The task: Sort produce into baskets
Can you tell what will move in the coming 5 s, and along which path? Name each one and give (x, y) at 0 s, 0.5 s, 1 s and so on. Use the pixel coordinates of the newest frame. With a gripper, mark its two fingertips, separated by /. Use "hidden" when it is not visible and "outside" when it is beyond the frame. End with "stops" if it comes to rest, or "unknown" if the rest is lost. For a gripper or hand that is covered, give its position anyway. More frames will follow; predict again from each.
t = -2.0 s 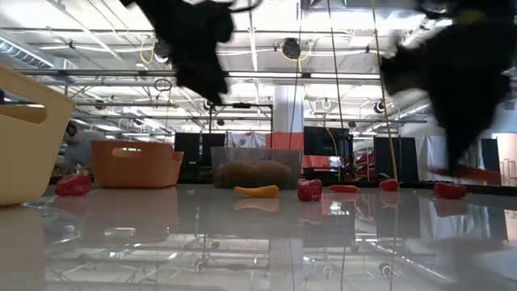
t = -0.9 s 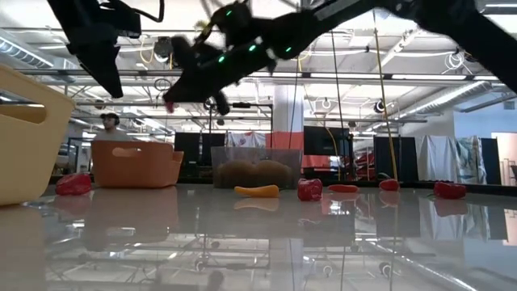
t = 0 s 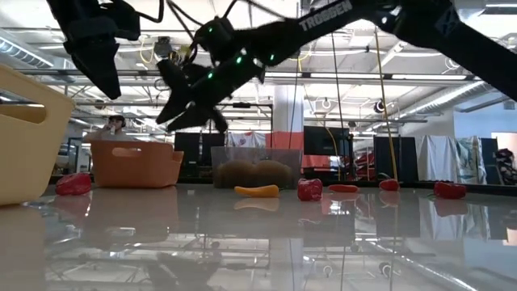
red chili pepper: (343, 188) (343, 188) (343, 188) (343, 188) (343, 188) (343, 188) (343, 188) (310, 163) (268, 131) (226, 99) (166, 107)
robot's left gripper: (115, 100)/(119, 97) (127, 107)/(132, 103) (153, 108)/(159, 99) (175, 102)/(184, 91) (179, 107)/(188, 96) (179, 107)/(188, 96) (178, 108)/(186, 98) (175, 110)/(183, 98) (170, 109)/(177, 96) (119, 113)/(122, 104) (93, 107)/(95, 99)
robot's right gripper: (158, 121)/(166, 128) (262, 112)/(264, 120) (326, 149)/(328, 153) (338, 173)/(338, 174) (340, 202)/(336, 200) (339, 177)/(336, 177) (330, 188)/(329, 188) (330, 198)/(330, 198) (331, 192)/(331, 192) (226, 95)/(226, 95) (149, 93)/(149, 93)

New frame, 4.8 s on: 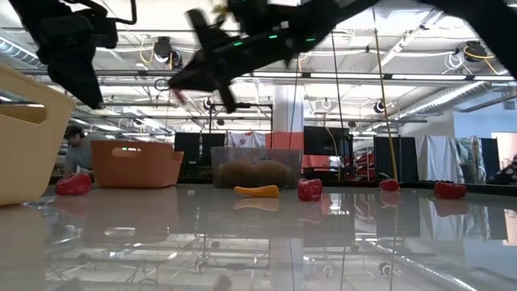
red chili pepper: (179, 95) (147, 124) hidden hidden hidden hidden hidden hidden hidden hidden hidden
orange chili pepper: (258, 192) (258, 192) (258, 192) (258, 192) (258, 192) (258, 192) (258, 192) (260, 192) (265, 192) (239, 170) (168, 108)
robot's left gripper: (97, 109)/(100, 102) (89, 106)/(89, 97) (89, 106)/(88, 97) (90, 106)/(87, 97) (109, 96)/(108, 85) (116, 94)/(117, 82) (116, 98)/(117, 87) (117, 98)/(118, 87) (118, 98)/(118, 88) (118, 97)/(117, 88) (103, 106)/(102, 99)
robot's right gripper: (169, 84)/(169, 85) (140, 115)/(140, 115) (138, 120)/(145, 128) (157, 96)/(163, 106) (233, 99)/(235, 109) (236, 136)/(236, 140) (247, 181)/(246, 181) (239, 182)/(239, 182) (251, 206)/(251, 204) (219, 180)/(219, 180) (146, 94)/(146, 94)

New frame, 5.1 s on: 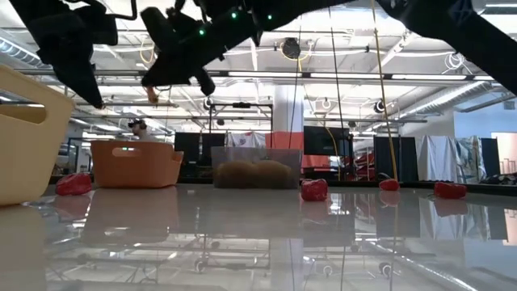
orange chili pepper: (152, 94) (154, 111) hidden hidden hidden hidden hidden hidden hidden hidden hidden
red bell pepper: (314, 190) (314, 190) (314, 190) (314, 190) (314, 190) (314, 190) (314, 190) (314, 190) (312, 191) (311, 191) (292, 129)
robot's left gripper: (100, 107)/(100, 101) (98, 108)/(97, 103) (97, 109)/(96, 103) (126, 92)/(127, 79) (173, 70)/(170, 44) (253, 94)/(259, 70) (323, 149)/(344, 137) (319, 184)/(345, 176) (308, 192)/(332, 187) (304, 195)/(324, 193) (305, 154)/(313, 145)
robot's right gripper: (145, 85)/(145, 85) (155, 91)/(155, 91) (150, 113)/(156, 118) (203, 69)/(210, 80) (302, 37)/(304, 44) (388, 68)/(388, 73) (449, 68)/(445, 75) (459, 64)/(453, 70) (462, 66)/(456, 72) (440, 44)/(436, 52) (432, 45)/(429, 53)

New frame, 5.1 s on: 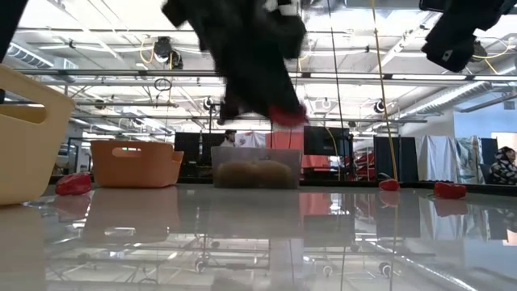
red bell pepper: (288, 114) (57, 11) hidden hidden hidden hidden hidden hidden hidden hidden hidden
red bell pepper: (449, 190) (449, 190) (449, 190) (449, 190) (449, 190) (449, 190) (440, 187) (378, 153) (251, 86) (124, 19) hidden
robot's left gripper: (289, 125)/(295, 112) (57, 28)/(42, 4) outside (59, 45)/(16, 7) (162, 52)/(146, 25) (169, 71)/(161, 45) (172, 72)/(165, 47) (170, 54)/(164, 33) (153, 90)/(148, 73) (142, 117)/(136, 107) (144, 118)/(139, 109)
robot's right gripper: (426, 43)/(423, 52) (392, 45)/(389, 53) (401, 80)/(399, 87) (426, 122)/(427, 129) (433, 162)/(442, 164) (444, 199)/(453, 197) (445, 202)/(453, 202) (364, 150)/(368, 156) (273, 59)/(274, 72) (117, 2)/(122, 19) outside

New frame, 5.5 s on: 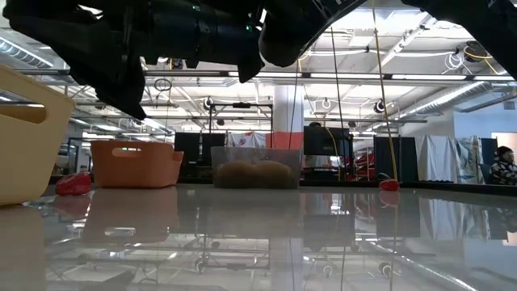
robot's left gripper: (144, 118)/(138, 109) (140, 118)/(133, 106) (147, 111)/(141, 98) (156, 103)/(149, 90) (164, 105)/(161, 93) (171, 107)/(172, 95) (172, 108)/(174, 96) (172, 108)/(173, 96) (171, 108)/(172, 95) (161, 114)/(159, 101) (132, 136)/(127, 127)
robot's right gripper: outside/(15, 17) outside/(100, 33) (315, 31)/(319, 58) outside outside outside outside outside (444, 111)/(456, 130) (221, 20)/(224, 36) outside

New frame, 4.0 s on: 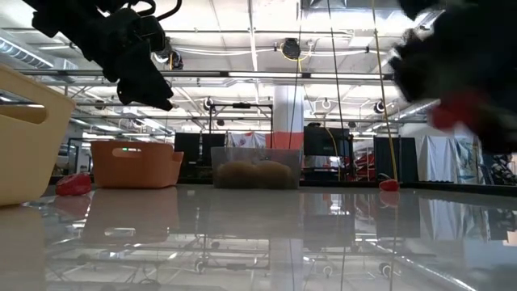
robot's left gripper: (171, 108)/(172, 95) (161, 114)/(159, 101) (132, 136)/(127, 127) (130, 137)/(125, 128) (130, 137)/(124, 128) (132, 136)/(126, 127) (140, 132)/(139, 122) (147, 130)/(154, 119) (147, 130)/(159, 117) stops
robot's right gripper: (444, 111)/(456, 130) (221, 20)/(224, 36) outside outside outside/(26, 7) (214, 30)/(218, 67) (322, 104)/(324, 112) (368, 155)/(373, 156) (380, 171)/(384, 172) (399, 185)/(401, 185) (393, 188)/(396, 188)

